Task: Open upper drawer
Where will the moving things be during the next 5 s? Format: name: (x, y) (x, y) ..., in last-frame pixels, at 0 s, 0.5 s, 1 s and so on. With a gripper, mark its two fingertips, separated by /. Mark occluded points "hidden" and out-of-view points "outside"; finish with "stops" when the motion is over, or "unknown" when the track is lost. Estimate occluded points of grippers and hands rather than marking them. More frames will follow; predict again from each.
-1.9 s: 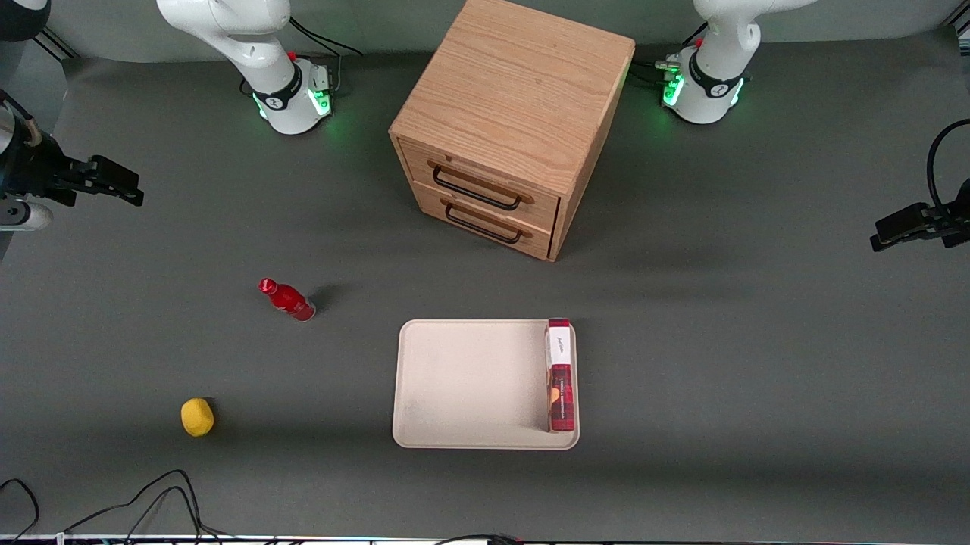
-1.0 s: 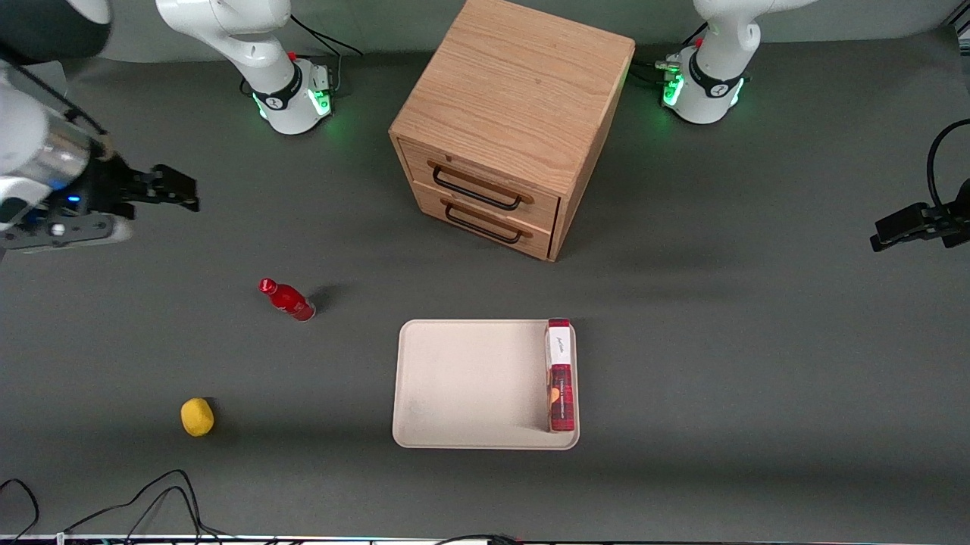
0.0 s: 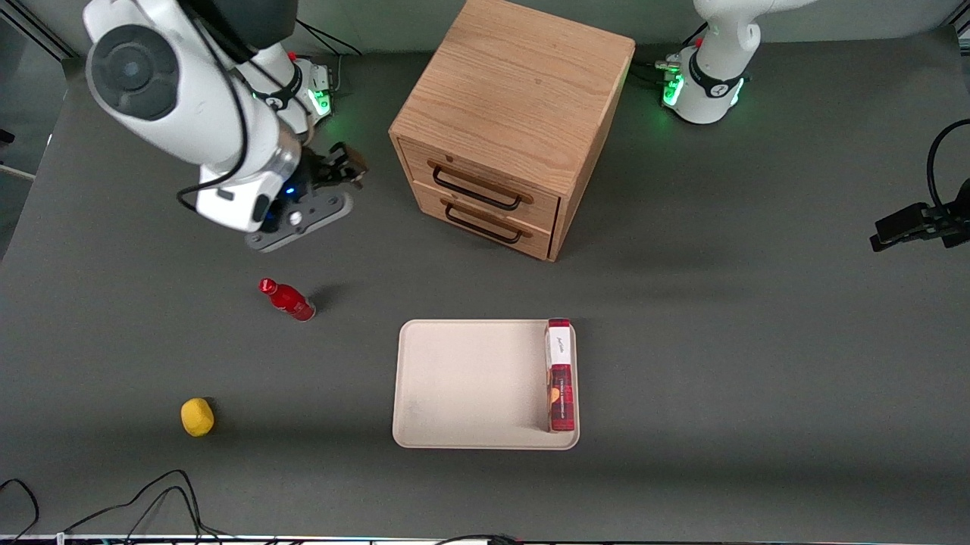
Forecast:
gripper: (305, 210)/(357, 185) (338, 181)/(383, 143) (361, 198)/(401, 159) (381, 208)/(420, 168) (405, 215)/(445, 177) (421, 221)/(460, 187) (439, 222)/(476, 188) (440, 224)/(474, 188) (438, 217)/(469, 181) (439, 224)/(470, 188) (442, 227)/(473, 192)

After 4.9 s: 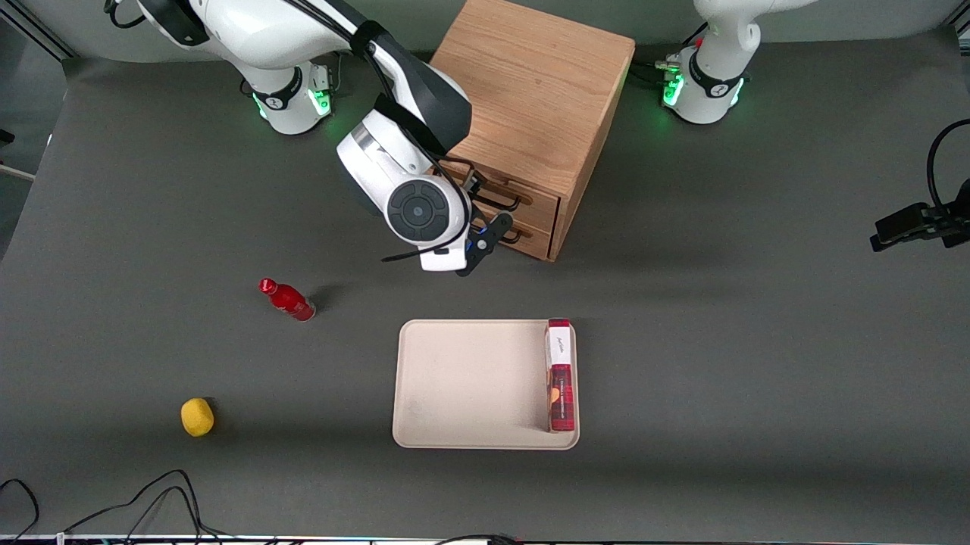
wooden upper drawer with black handle: (502, 135) (498, 142) (495, 148) (492, 154) (490, 160) (488, 164) (484, 171) (483, 175) (481, 179) (476, 190) (470, 202)
gripper: (442, 227)/(472, 191) (442, 235)/(472, 201) (437, 242)/(469, 209) (435, 246)/(466, 213) (430, 252)/(462, 220) (426, 257)/(459, 225) (421, 265)/(453, 231) (420, 271)/(450, 235) (424, 280)/(454, 244) (419, 295)/(450, 258) (414, 308)/(445, 271)

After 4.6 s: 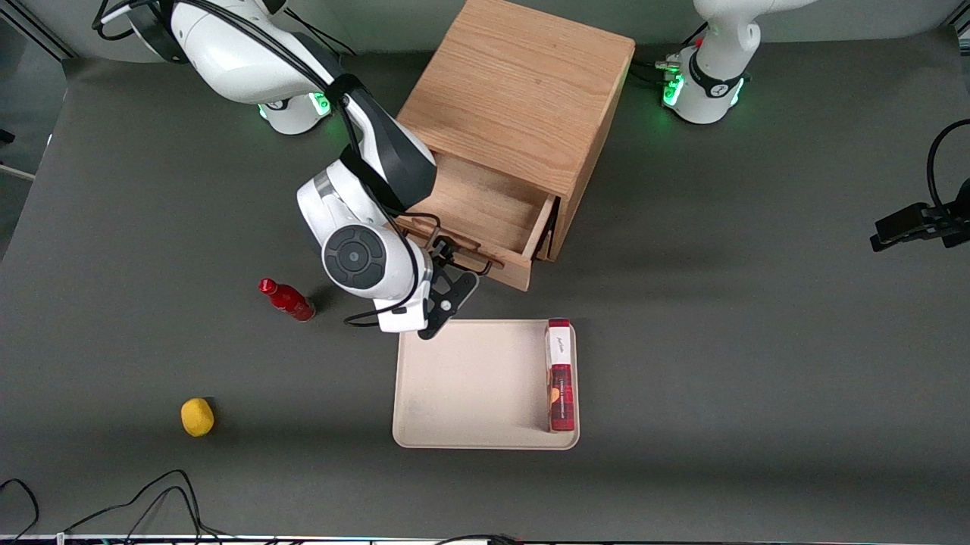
wooden upper drawer with black handle: (474, 192) (469, 204) (463, 215) (460, 222) (457, 229) stops
gripper: (418, 297)/(449, 261) (413, 310)/(444, 273) (401, 322)/(431, 285) (395, 328)/(426, 290) (391, 338)/(422, 300) (389, 343)/(420, 305) (387, 346)/(418, 308) (387, 342)/(417, 303) (386, 333)/(416, 294) (380, 334)/(412, 294) (335, 329)/(373, 287)

